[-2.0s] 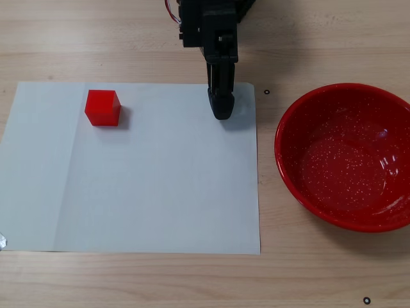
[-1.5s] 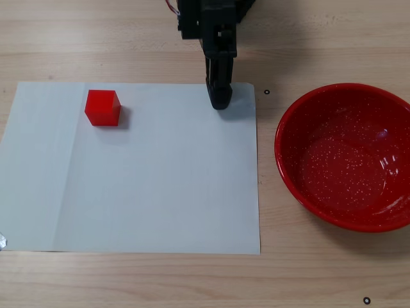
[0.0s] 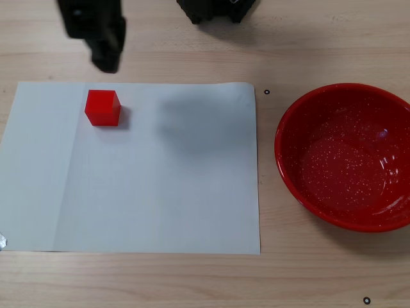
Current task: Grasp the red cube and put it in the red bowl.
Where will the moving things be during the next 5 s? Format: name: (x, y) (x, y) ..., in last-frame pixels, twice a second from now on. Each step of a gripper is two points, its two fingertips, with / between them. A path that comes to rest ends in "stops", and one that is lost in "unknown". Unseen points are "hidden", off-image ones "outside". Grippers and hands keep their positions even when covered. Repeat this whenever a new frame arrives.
red cube: (103, 108) (103, 108) (103, 108) (103, 108) (103, 108) (103, 108) (103, 108) (101, 109) (85, 110) (150, 122) (268, 110)
black robot gripper: (108, 71)/(110, 65) (97, 103)/(105, 38) (90, 127)/(101, 56) (89, 139)/(99, 69) (88, 143)/(100, 74) (90, 150)/(101, 83) (95, 148)/(103, 90) (97, 137)/(102, 93) (77, 137)/(88, 89) (153, 151)/(150, 99) (283, 138)/(256, 93)

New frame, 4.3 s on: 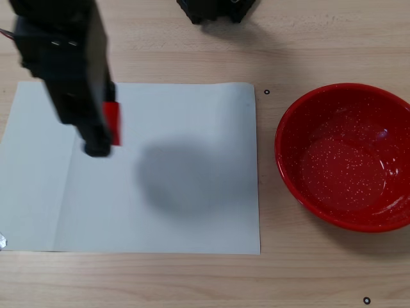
red cube: (101, 123) (222, 121) (336, 94) (362, 110) (350, 166) stops
black robot gripper: (98, 152)/(105, 100) (236, 150)/(218, 98) (354, 119)/(313, 86) (381, 133)/(337, 107) (395, 142)/(332, 107) (355, 129)/(324, 110) (306, 115)/(301, 109) (237, 103)/(235, 97) (219, 114)/(218, 109) (210, 125)/(210, 120) (218, 121)/(218, 116)

